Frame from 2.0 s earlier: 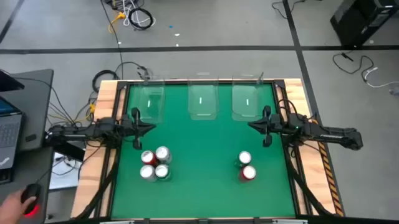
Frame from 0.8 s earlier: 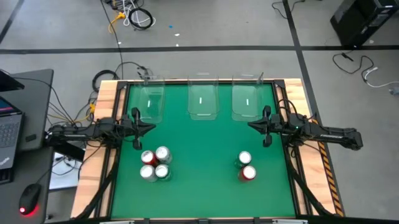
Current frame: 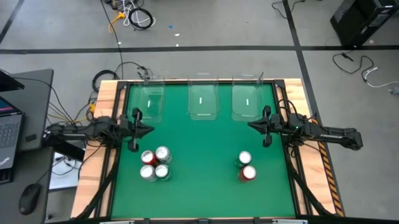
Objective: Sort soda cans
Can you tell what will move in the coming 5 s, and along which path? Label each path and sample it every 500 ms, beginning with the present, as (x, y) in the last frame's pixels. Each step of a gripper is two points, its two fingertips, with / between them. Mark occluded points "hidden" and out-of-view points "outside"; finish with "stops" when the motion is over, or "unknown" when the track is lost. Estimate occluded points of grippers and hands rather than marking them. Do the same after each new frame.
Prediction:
robot's left gripper: (154, 128)/(154, 129) (163, 128)/(162, 133) (167, 132)/(166, 138) (160, 132)/(160, 138) (147, 143)/(148, 149) (144, 148)/(147, 158) (146, 151)/(151, 161) (145, 152)/(150, 164) (147, 148)/(151, 161) (148, 149)/(152, 161) (144, 147)/(147, 158)

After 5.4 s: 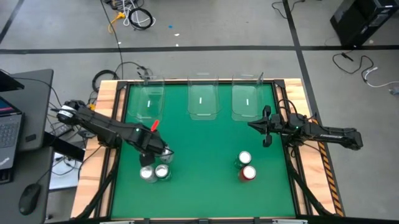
red soda can: hidden (162, 125) (177, 111) (198, 98) (206, 101) (206, 109) (206, 113) (206, 112) (206, 112) (206, 112) hidden
robot's left gripper: (142, 140)/(147, 152) (147, 125)/(153, 137) (171, 102)/(176, 112) (197, 88)/(202, 99) (200, 99)/(203, 109) (202, 105)/(204, 116) (201, 107)/(203, 120) (205, 98)/(207, 111) (209, 95)/(210, 99) (236, 104)/(236, 105) (243, 121)/(243, 121)

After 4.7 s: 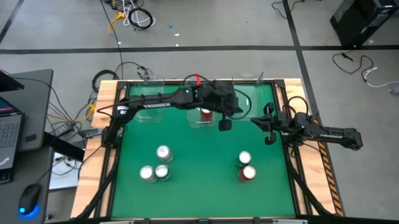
robot's left gripper: (243, 112)/(243, 112) (236, 124)/(236, 124) (207, 130)/(207, 130) (198, 137)/(198, 137) (198, 138)/(198, 138) (198, 138)/(198, 138) (198, 139)/(198, 139) (198, 139)/(198, 140) (198, 140)/(198, 140) (198, 139)/(198, 140) (195, 136)/(195, 137)
robot's right gripper: (251, 120)/(251, 119) (248, 124)/(248, 122) (244, 137)/(243, 132) (239, 154)/(236, 145) (241, 172)/(239, 161) (247, 180)/(250, 167) (250, 183)/(255, 168) (248, 180)/(253, 166) (245, 182)/(249, 167) (245, 182)/(250, 168) (241, 187)/(245, 172)

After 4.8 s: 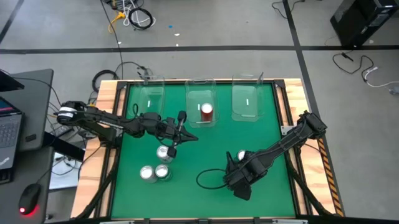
red soda can: hidden (228, 161) (214, 92) (213, 93) (211, 94) stops
robot's left gripper: (198, 139)/(198, 139) (190, 128)/(190, 128) (189, 120)/(189, 120) (188, 113)/(188, 113) stops
robot's right gripper: (243, 188)/(246, 173) (230, 162)/(235, 147) (215, 95)/(222, 84) (207, 86)/(213, 76) (209, 97)/(213, 87) (208, 98)/(212, 88) (205, 100)/(209, 89) (210, 95)/(213, 83) (216, 103)/(219, 95) (245, 130)/(245, 130) (248, 155)/(253, 145)

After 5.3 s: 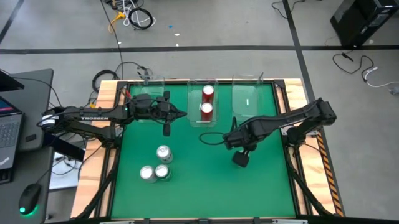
green soda can: (242, 158) (244, 158) (253, 150) (259, 149) (258, 149) (255, 148) (255, 146) (257, 144) (261, 144) (256, 127) (251, 106)
robot's right gripper: (241, 159)/(248, 146) (238, 165)/(243, 150) (247, 159)/(251, 145) (266, 152)/(275, 143) (259, 151)/(267, 148) (250, 144)/(261, 146) (250, 143)/(263, 146) (251, 143)/(264, 142) (254, 146)/(266, 142) (249, 133)/(261, 126) (244, 102)/(255, 98)

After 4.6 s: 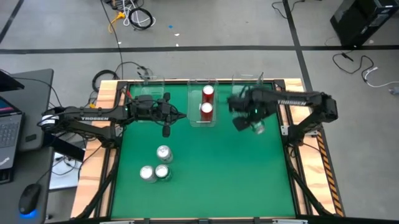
green soda can: (254, 123) (251, 101) (245, 120) (239, 138) (233, 152) (231, 154) (232, 156) (234, 156) (237, 156) (256, 164) (263, 166)
robot's left gripper: (186, 115)/(186, 116) (186, 116)/(186, 117) (185, 120)/(185, 121) (198, 141)/(197, 144) (214, 145)/(207, 153) (220, 146)/(214, 155) (222, 145)/(215, 153) (221, 137)/(214, 145) (213, 145)/(206, 152) (207, 148)/(207, 148) (206, 149)/(206, 149)
robot's right gripper: (247, 125)/(258, 119) (243, 106)/(254, 103) (243, 139)/(254, 135) (237, 157)/(246, 152) (227, 162)/(233, 156) (227, 165)/(232, 158) (228, 168)/(233, 160) (228, 169)/(233, 162) (231, 166)/(239, 159) (250, 173)/(261, 170) (255, 176)/(267, 174)

